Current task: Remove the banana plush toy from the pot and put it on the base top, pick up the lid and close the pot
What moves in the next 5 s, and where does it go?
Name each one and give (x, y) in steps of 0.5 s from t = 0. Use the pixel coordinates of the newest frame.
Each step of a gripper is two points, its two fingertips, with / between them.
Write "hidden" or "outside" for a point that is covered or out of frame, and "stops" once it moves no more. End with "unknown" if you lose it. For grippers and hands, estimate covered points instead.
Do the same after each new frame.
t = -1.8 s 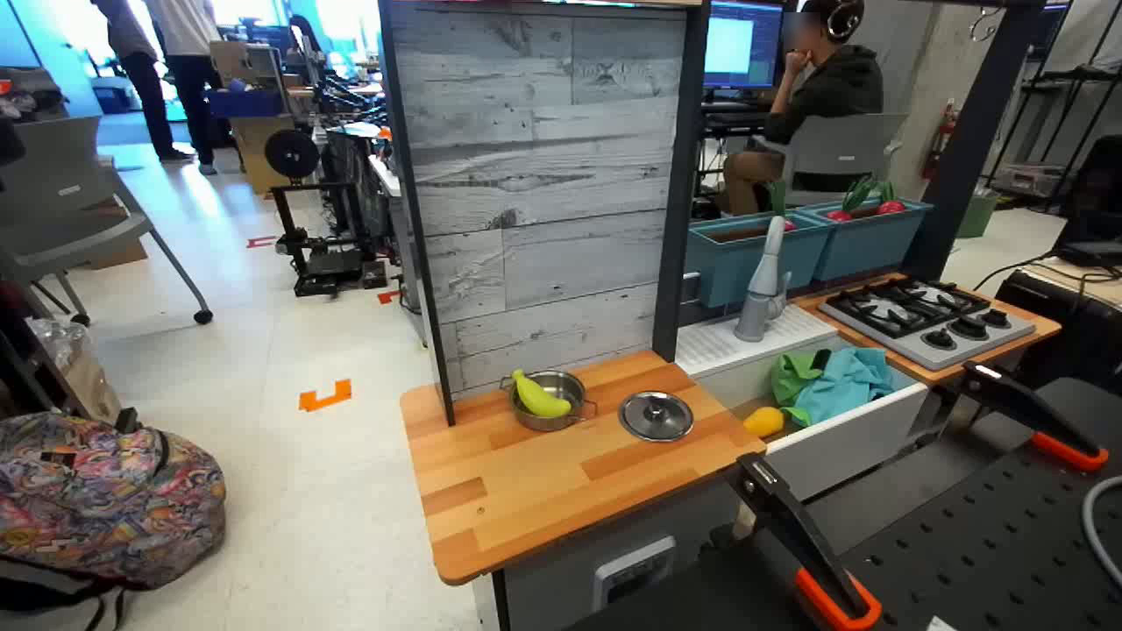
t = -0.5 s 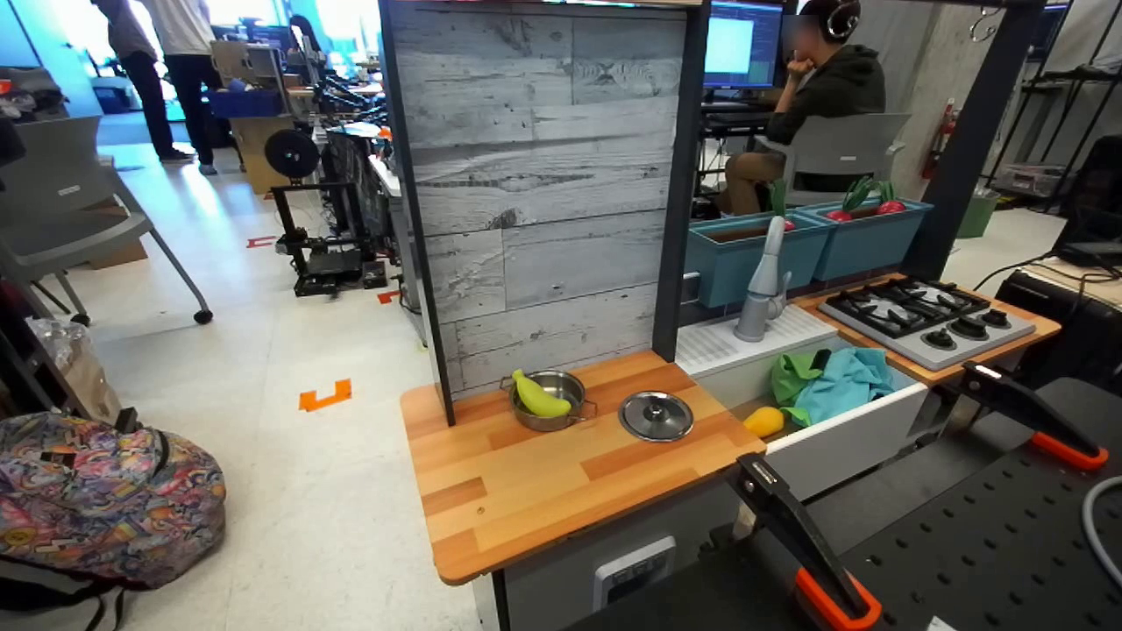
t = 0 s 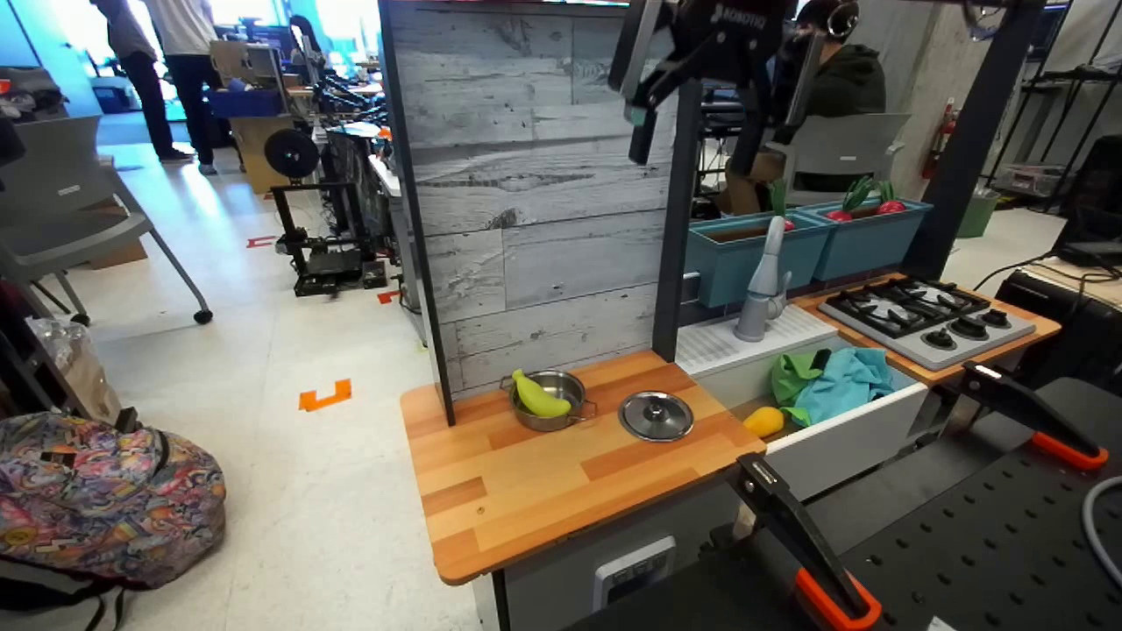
yellow banana plush toy: (538, 398) (538, 398) (538, 398) (538, 398) (538, 398) (538, 398) (538, 398) (541, 395) (541, 391) (531, 391) (521, 415)
gripper: (735, 176)/(643, 167) (693, 286)/(612, 288) (686, 305)/(608, 309) (679, 314)/(602, 317) (625, 342)/(552, 344) (585, 363)/(517, 368) (559, 372)/(499, 377) (538, 385)/(514, 386) (533, 385)/(518, 386) (518, 378)/(502, 379) (509, 394)/(492, 396)

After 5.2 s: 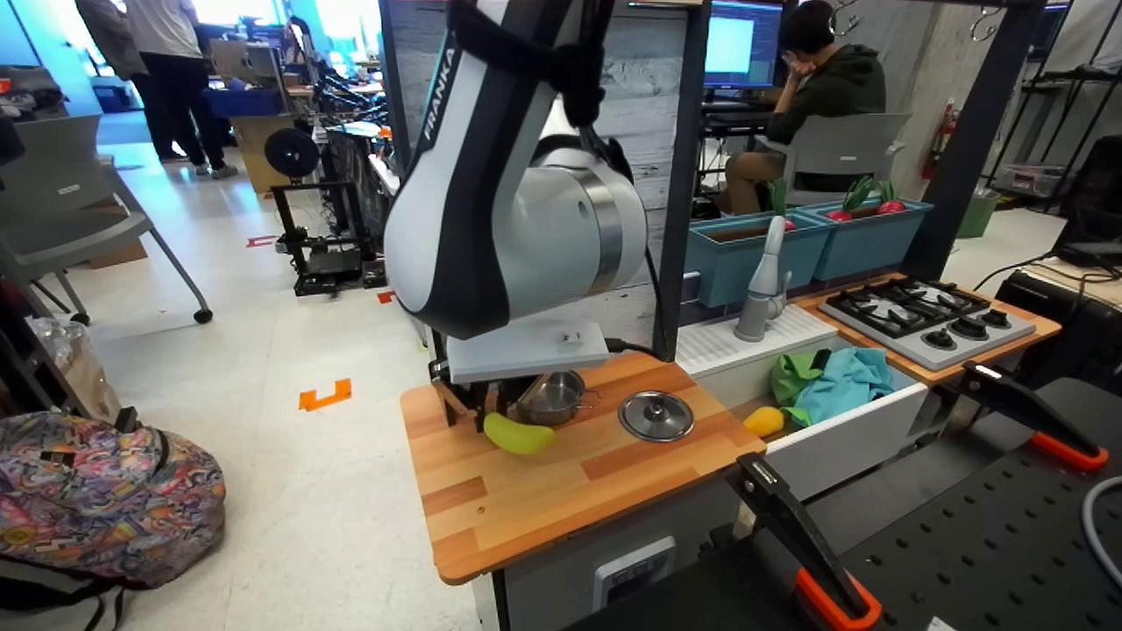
yellow banana plush toy: (515, 436) (522, 476) stops
gripper: (500, 421)/(482, 424) (509, 458)/(478, 468) (543, 433)/(474, 456) (579, 388)/(507, 415) (655, 373)/(591, 397) (696, 386)/(637, 407) (676, 392)/(621, 410) (646, 400)/(619, 409) (656, 392)/(605, 410) (662, 404)/(608, 424) (673, 399)/(618, 416)

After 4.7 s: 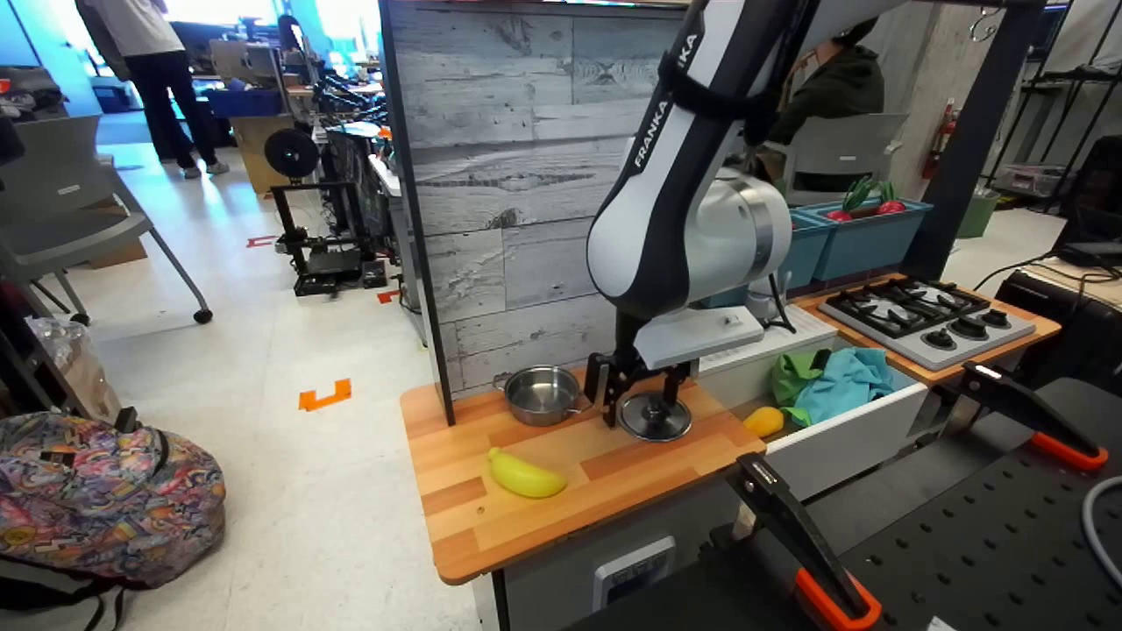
round steel lid with knob: (654, 415) (654, 415) (651, 417) (649, 419) (646, 414) (646, 408) (647, 401) (617, 388) (586, 374) (563, 371) (551, 390)
gripper: (667, 404)/(612, 423) (677, 395)/(623, 412) (677, 399)/(625, 415) (660, 410)/(639, 417) (654, 408)/(642, 412) (655, 412)/(644, 416) (656, 393)/(644, 397) (625, 375)/(612, 379) (592, 359)/(579, 363) (570, 364)/(558, 368) (563, 384)/(550, 388)

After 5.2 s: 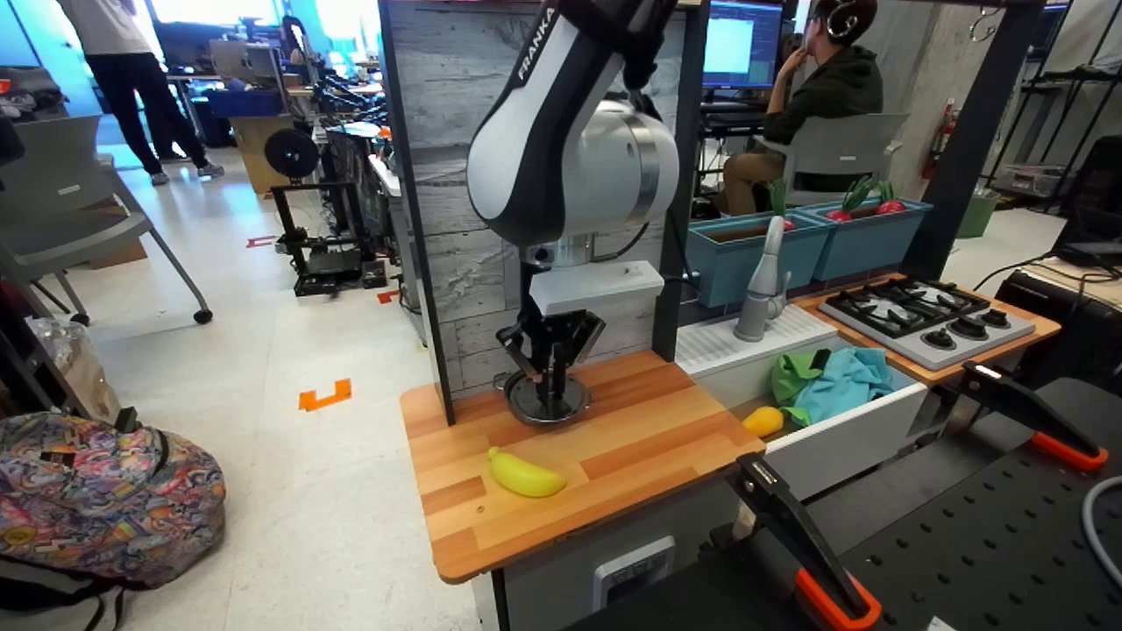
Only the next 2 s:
round steel lid with knob: (547, 398) (540, 393) (535, 391) (529, 389) (524, 387)
gripper: (558, 390)/(546, 394) (550, 390)/(537, 394) (530, 381)/(513, 384) (547, 377)/(495, 388) (551, 373)/(489, 384)

